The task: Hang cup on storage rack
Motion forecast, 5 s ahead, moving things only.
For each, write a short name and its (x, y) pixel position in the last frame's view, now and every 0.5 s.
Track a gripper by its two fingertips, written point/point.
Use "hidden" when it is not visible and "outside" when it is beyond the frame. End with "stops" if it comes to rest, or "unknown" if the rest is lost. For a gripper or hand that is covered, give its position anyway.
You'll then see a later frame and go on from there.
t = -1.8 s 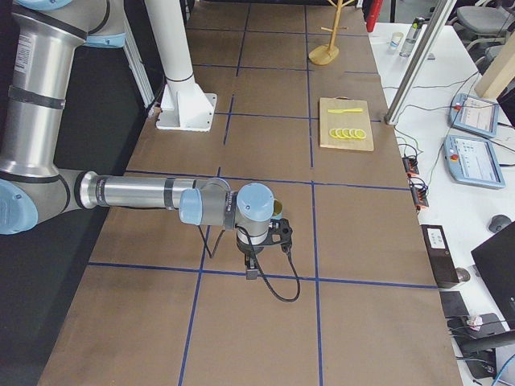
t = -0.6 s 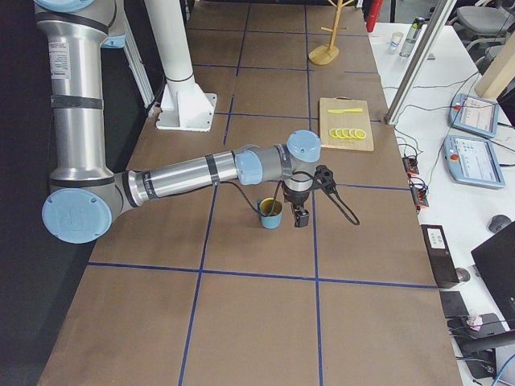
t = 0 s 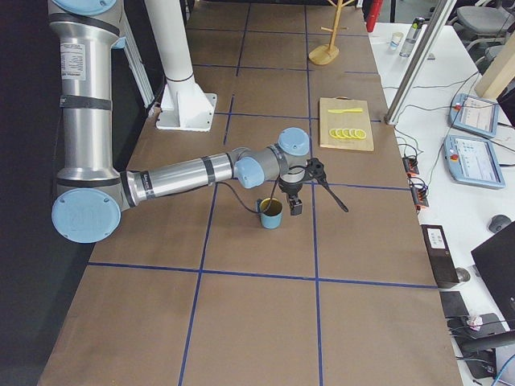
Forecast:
blue cup with yellow interior: (270, 213) (270, 213) (270, 213) (270, 213) (275, 199) (282, 159) (282, 134) (279, 119) (276, 104) stops
robot's right gripper: (284, 194)/(293, 214) (274, 204)/(282, 224) (270, 212)/(277, 231) (273, 220)/(275, 224) (277, 209)/(278, 210) (286, 165)/(286, 166) (280, 128)/(280, 129) (278, 111)/(278, 112) (275, 107)/(275, 108) (274, 110)/(274, 110) (275, 111)/(274, 115)

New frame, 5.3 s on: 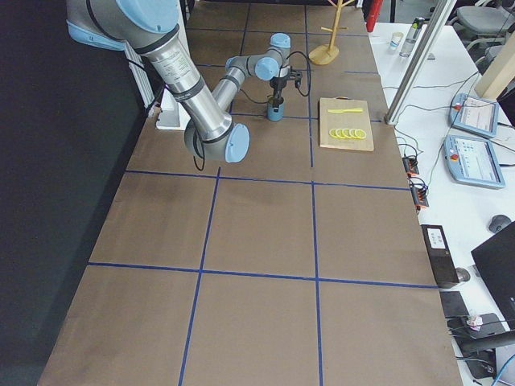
robot's left gripper: outside/(278, 4) outside/(279, 4) outside/(279, 3) outside/(284, 1) outside outside/(290, 4) (295, 23)/(285, 25) (290, 55)/(278, 58) (277, 83)/(263, 88) (275, 96)/(262, 101) (278, 101)/(265, 107)
robot's right gripper: (277, 104)/(276, 112) (288, 93)/(287, 107) (307, 117)/(310, 133) (312, 167)/(321, 186) (290, 221)/(300, 245) (274, 235)/(281, 262) stops

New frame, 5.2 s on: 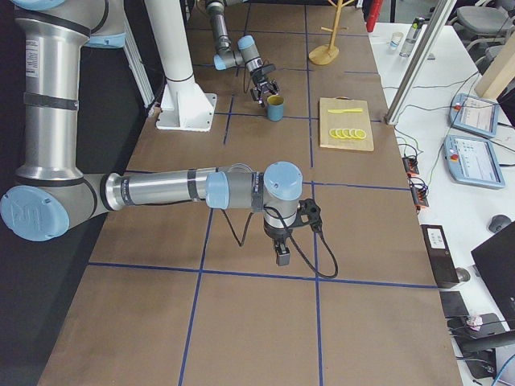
blue cup with yellow interior: (275, 108) (276, 106) (276, 104) (283, 99) (295, 91) (312, 75) (323, 56) (333, 37) (339, 20) (335, 18) (331, 16)
robot's left gripper: (278, 103)/(265, 109) (276, 107)/(269, 110) (274, 107)/(271, 108) (274, 103)/(271, 103) (287, 95)/(285, 95) (301, 83)/(301, 82) (319, 56)/(321, 54) (331, 31)/(334, 28) (335, 20)/(338, 17) (332, 17)/(335, 13) (327, 16)/(330, 13)

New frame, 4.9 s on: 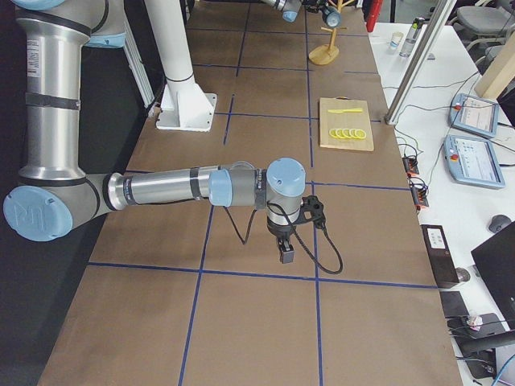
robot's left gripper: (327, 17)/(330, 13) (329, 13)/(332, 10) (331, 13)/(334, 10) (330, 14)/(333, 11) (329, 16)/(332, 13) (326, 19)/(332, 12) (322, 20)/(334, 7) (317, 20)/(329, 8) (311, 17)/(318, 7) (308, 18)/(310, 13) (308, 18)/(307, 16)

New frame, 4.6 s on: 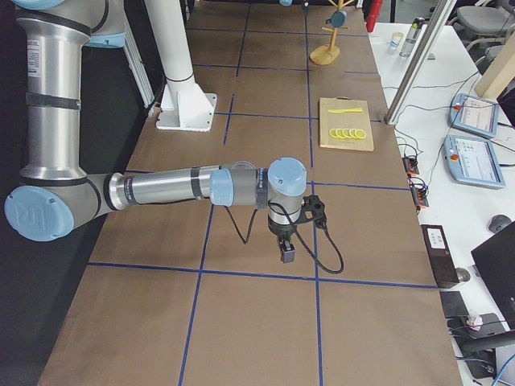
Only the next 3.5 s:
robot's left gripper: (308, 18)/(309, 14) (309, 18)/(307, 17) (316, 16)/(312, 18) (319, 10)/(314, 16) outside/(312, 2) outside outside outside

